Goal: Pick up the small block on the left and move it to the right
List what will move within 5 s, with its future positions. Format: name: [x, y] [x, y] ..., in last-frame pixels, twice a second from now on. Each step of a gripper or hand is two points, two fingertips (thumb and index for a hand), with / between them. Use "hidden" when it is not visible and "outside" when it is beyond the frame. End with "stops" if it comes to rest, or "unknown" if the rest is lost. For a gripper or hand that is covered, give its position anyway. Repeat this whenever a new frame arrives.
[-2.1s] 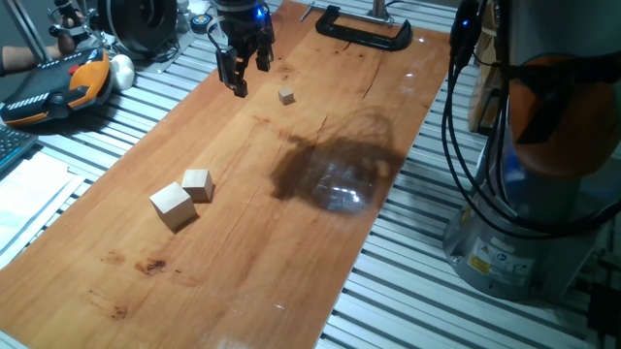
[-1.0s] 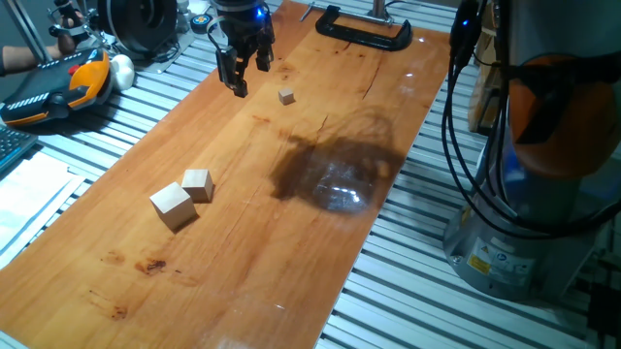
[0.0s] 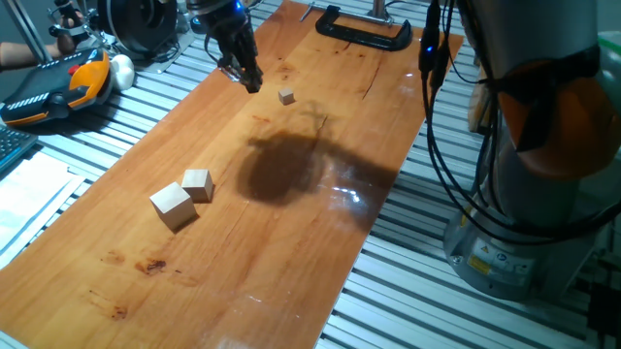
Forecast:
operator's hand: [65, 24]/[78, 16] [64, 22]/[78, 15] [55, 14]/[68, 9] [34, 9]/[46, 3] [29, 4]/[42, 1] outside [41, 5]/[54, 2] [45, 8]/[58, 5] [49, 12]/[63, 8] [54, 12]/[67, 10] [56, 12]/[69, 9]
gripper: [254, 89]/[257, 82] [256, 85]/[256, 85] [255, 86]/[255, 86] [255, 85]/[255, 85] [255, 85]/[255, 85] [250, 75]/[253, 66] [247, 80]/[253, 61] [261, 81]/[266, 62] [270, 84]/[274, 65] [278, 89]/[281, 71] [283, 92]/[285, 74]

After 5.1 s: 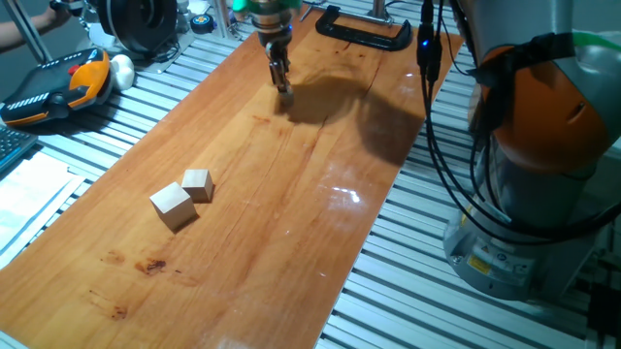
small wooden block: [286, 96] [286, 96] [286, 96] [286, 96] [286, 96] [285, 96] [282, 96] [277, 98] [271, 105] [265, 116] [263, 120]
operator's hand: [56, 12]/[70, 9] [48, 8]/[61, 5] [42, 6]/[55, 3] [43, 9]/[57, 6] [46, 12]/[60, 9] [45, 11]/[59, 9] [40, 10]/[54, 7] [32, 10]/[45, 7] [26, 12]/[37, 8] stops
gripper: [282, 90]/[284, 72] [282, 87]/[284, 69] [281, 89]/[283, 71] [280, 94]/[281, 77] [282, 101]/[284, 84] [285, 101]/[286, 90] [281, 97]/[282, 90] [277, 100]/[279, 92] [271, 106]/[275, 96] [263, 118]/[269, 109] [261, 122]/[267, 112]

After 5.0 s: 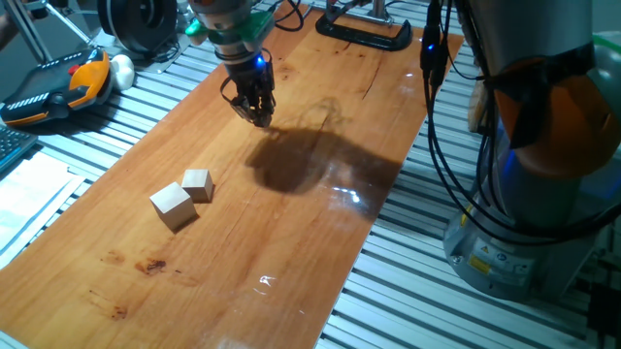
small wooden block: [263, 120] [264, 123] [267, 127] [269, 128] [269, 128] [268, 128] [260, 135] [246, 150] [236, 172] [227, 198] [227, 213]
operator's hand: [23, 13]/[35, 9] [23, 14]/[35, 10] [25, 15]/[36, 11] [26, 14]/[38, 10] [33, 9]/[46, 6] [42, 3]/[55, 1] [39, 5]/[52, 2] [31, 9]/[43, 5] [26, 15]/[38, 11] [25, 21]/[37, 16] [26, 21]/[38, 16]
gripper: [261, 122]/[267, 112] [261, 124]/[268, 115] [265, 131]/[272, 122] [266, 130]/[273, 121] [267, 130]/[273, 120] [267, 130]/[272, 120] [258, 133]/[263, 123] [244, 151]/[250, 141] [234, 173]/[242, 163] [221, 198]/[231, 188] [217, 208]/[231, 193]

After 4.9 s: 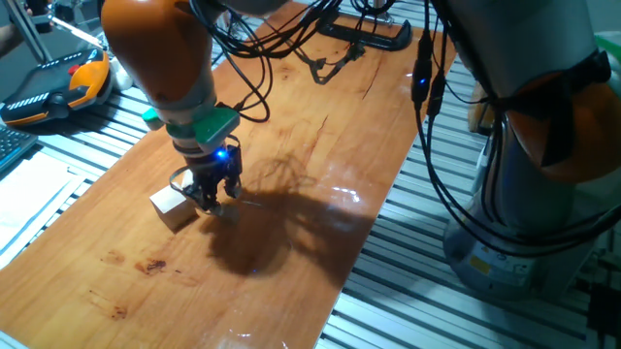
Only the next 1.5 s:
operator's hand: [26, 22]/[38, 17] [26, 16]/[38, 11] [29, 5]/[42, 2] outside
gripper: [218, 207]/[230, 194] [222, 194]/[231, 183] [231, 155]/[231, 155] [243, 126]/[243, 126]

